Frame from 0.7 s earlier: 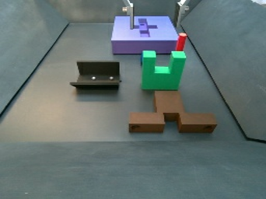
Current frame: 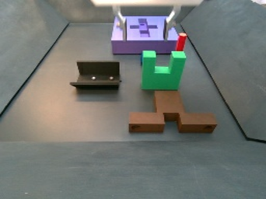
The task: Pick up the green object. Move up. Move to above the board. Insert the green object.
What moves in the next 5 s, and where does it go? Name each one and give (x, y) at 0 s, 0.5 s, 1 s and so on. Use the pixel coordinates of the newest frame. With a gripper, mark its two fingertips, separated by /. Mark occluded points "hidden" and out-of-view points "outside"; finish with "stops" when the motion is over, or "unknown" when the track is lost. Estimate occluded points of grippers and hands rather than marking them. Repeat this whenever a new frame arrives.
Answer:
green U-shaped block: (163, 71) (163, 71) (163, 71) (163, 71) (163, 71) (164, 71) (165, 71) (163, 71) (162, 70) (161, 70) (163, 57)
gripper: (126, 39)/(162, 39) (129, 51)/(163, 51) (129, 58)/(162, 57) (131, 64)/(163, 63) (132, 66)/(163, 65) (132, 67)/(164, 66) (132, 67)/(164, 66) (140, 68)/(154, 67) (138, 66)/(153, 66) (138, 66)/(153, 66) (139, 51)/(154, 50)

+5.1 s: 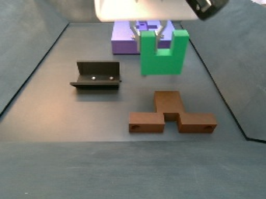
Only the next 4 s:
green U-shaped block: (163, 53) (172, 2) hidden hidden hidden hidden (140, 0) (140, 5) (145, 13)
gripper: (138, 49)/(154, 48) outside outside outside outside outside outside outside (129, 8)/(139, 9)

